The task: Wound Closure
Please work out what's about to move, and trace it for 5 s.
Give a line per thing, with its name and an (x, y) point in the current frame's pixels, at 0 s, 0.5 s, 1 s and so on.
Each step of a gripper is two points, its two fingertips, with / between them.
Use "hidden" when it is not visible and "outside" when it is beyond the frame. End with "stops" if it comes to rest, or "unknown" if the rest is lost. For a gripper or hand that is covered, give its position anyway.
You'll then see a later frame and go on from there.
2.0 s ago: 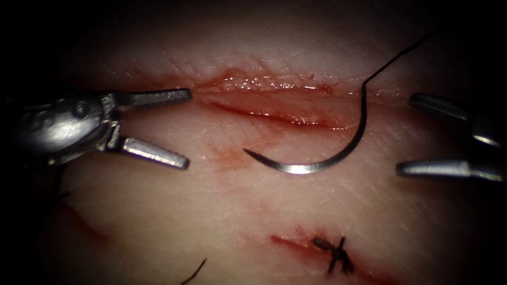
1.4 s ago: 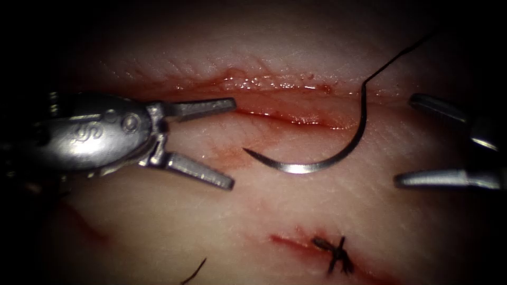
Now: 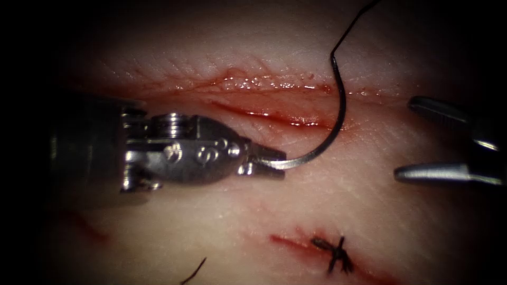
curved suture needle: (317, 127) (326, 120) (329, 109) (329, 109) (342, 99) (349, 96) (340, 98) (318, 105) (296, 112) (285, 107) (283, 100)
black suture thread: (353, 21) (357, 16) (354, 3) (352, 5) (358, 2) hidden (371, 6) (357, 15) (343, 24) (324, 24) (309, 19)
left gripper: (285, 156)/(284, 174) (287, 157)/(285, 177) (282, 142)/(280, 162) (281, 145)/(279, 166) (276, 110)/(286, 177) (261, 70)/(282, 188) (274, 81)/(284, 164) (289, 104)/(294, 157) (303, 127)/(303, 151) (305, 127)/(304, 138) (302, 118)/(302, 128)
right gripper: (409, 103)/(394, 173) (410, 76)/(383, 123) (379, 60)/(345, 96) (335, 50)/(312, 67) (341, 29)/(323, 42) (342, 16)/(329, 36) (326, 20)/(315, 50) (304, 31)/(295, 66) (283, 42)/(276, 82) (290, 28)/(269, 91) (305, 12)/(271, 86)

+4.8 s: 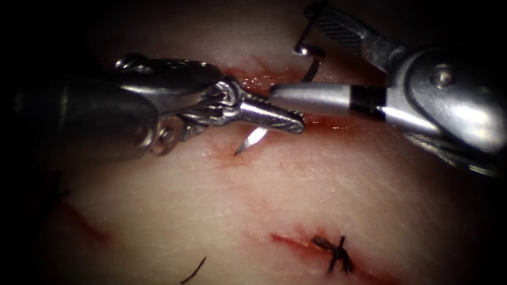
curved suture needle: (284, 100) (282, 100) (280, 100) (279, 95) (279, 70) (280, 45) (272, 45) (263, 52) (255, 61) (248, 83) (240, 114)
black suture thread: (311, 21) (306, 18) (301, 15) (297, 13) hidden hidden hidden (245, 10) (237, 16) (240, 34) (257, 65)
left gripper: (302, 118)/(301, 127) (303, 118)/(302, 128) (304, 118)/(304, 128) (300, 117)/(301, 127) (276, 112)/(279, 124) (253, 106)/(257, 120) (250, 138)/(253, 151) (250, 164)/(252, 176) (248, 164)/(250, 177) (241, 163)/(243, 176) (225, 160)/(227, 174)
right gripper: (307, 10)/(270, 93) (301, 14)/(272, 76) (296, 18)/(273, 59) (290, 19)/(273, 42) (278, 10)/(266, 24) (265, 2)/(260, 6) (258, 0)/(251, 7) (248, 1)/(243, 14) (239, 6)/(237, 26) (232, 30)/(231, 51) (223, 68)/(222, 88)

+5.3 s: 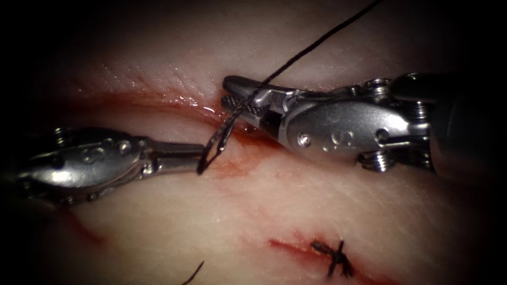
curved suture needle: (239, 124) (240, 141) (237, 150) (244, 145) (262, 119) (274, 92) (283, 73) (279, 49) (273, 40) (280, 39) (292, 33)
black suture thread: (271, 78) (296, 96) (291, 97) (284, 91) (284, 75) (289, 54) (307, 43) hidden (260, 4) hidden hidden
left gripper: (205, 150)/(206, 164) (197, 144)/(199, 158) (196, 144)/(198, 158) (208, 141)/(210, 155) (232, 140)/(233, 152) (242, 147)/(243, 157) (243, 148)/(244, 159) stops
right gripper: (223, 82)/(223, 101) (228, 109)/(227, 126) (223, 126)/(222, 142) (229, 119)/(227, 138) (251, 82)/(247, 102) (263, 53)/(258, 74) (270, 36)/(265, 58) (265, 12)/(260, 25) (262, 1)/(256, 11) (269, 1)/(263, 10) (283, 0)/(277, 5)

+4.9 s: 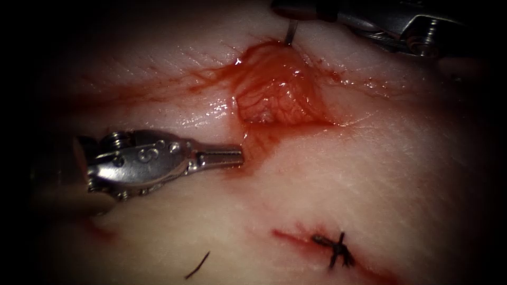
curved suture needle: (290, 36) (299, 17) (291, 25) (292, 45) (287, 52) (274, 68) (259, 85) (241, 103) (220, 137) (218, 147) (226, 147)
black suture thread: hidden hidden hidden hidden (292, 2) (261, 20) (224, 42) (216, 59) (251, 90) (244, 92) (223, 84)
left gripper: (241, 150)/(242, 161) (237, 154)/(238, 165) (236, 155)/(238, 165) (234, 157)/(235, 166) (234, 157)/(235, 168) (229, 158)/(230, 168) (222, 158)/(224, 168) (203, 153)/(204, 164) (190, 147)/(192, 157) stops
right gripper: (277, 0)/(272, 6) (305, 0)/(297, 0) (294, 0)/(287, 0) (292, 0)/(285, 7) (286, 3)/(279, 18) (268, 19)/(261, 36) (248, 38)/(242, 57) (228, 57)/(223, 76) (207, 104)/(204, 120) (206, 118)/(204, 134) (216, 117)/(213, 134)

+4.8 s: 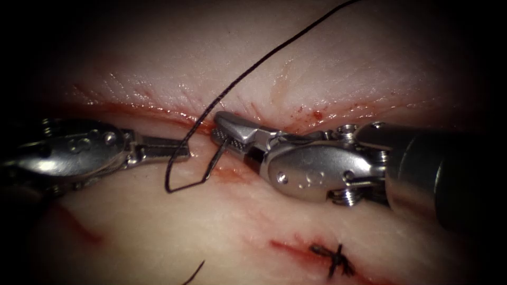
curved suture needle: (226, 147) (227, 146) (232, 144) (249, 133) (268, 112) (270, 98) (272, 83) (272, 69) (266, 70) (253, 96) (242, 119)
black suture thread: (231, 85) (211, 82) (197, 79) (215, 73) (251, 57) (262, 37) (273, 17) hidden hidden (274, 8) (264, 18)
left gripper: (188, 145)/(189, 156) (188, 145)/(189, 156) (191, 146)/(193, 156) (218, 148)/(220, 157) (250, 152)/(251, 162) (248, 155)/(249, 164) (245, 157)/(247, 166) (245, 158)/(246, 166) (243, 159)/(244, 167) (238, 162)/(239, 170) (237, 165)/(238, 173)
right gripper: (215, 117)/(212, 133) (218, 118)/(214, 134) (224, 118)/(219, 135) (242, 104)/(236, 122) (260, 74)/(254, 93) (263, 52)/(256, 70) (266, 29)/(258, 47) (268, 13)/(261, 27) (264, 21)/(256, 31) (250, 58)/(241, 68) (236, 84)/(227, 93)

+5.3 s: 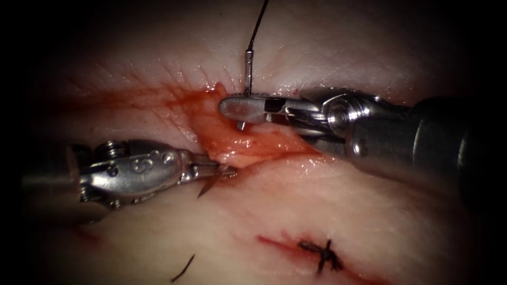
curved suture needle: (237, 131) (247, 117) (249, 111) (252, 105) (250, 114) (246, 132) (249, 129) (251, 126) (252, 125) (254, 123) (260, 114)
black suture thread: (257, 25) (244, 21) (251, 18) (258, 14) (261, 19) (262, 29) (265, 28) (267, 26) (268, 25) (272, 25) (250, 24)
left gripper: (235, 167)/(236, 175) (229, 157)/(230, 166) (228, 156)/(229, 166) (228, 156)/(229, 166) (228, 157)/(229, 167) (228, 159)/(230, 169) (231, 155)/(232, 165) (233, 152)/(234, 161) (234, 139)/(233, 169) (245, 123)/(241, 182) (260, 139)/(260, 148)
right gripper: (228, 97)/(219, 107) (246, 81)/(234, 98) (244, 62)/(232, 77) (241, 42)/(230, 55) (236, 49)/(226, 61) (230, 74)/(220, 84) (258, 59)/(249, 72) (286, 44)/(277, 60) (306, 45)/(298, 63) (302, 55)/(293, 74) (302, 57)/(294, 75)

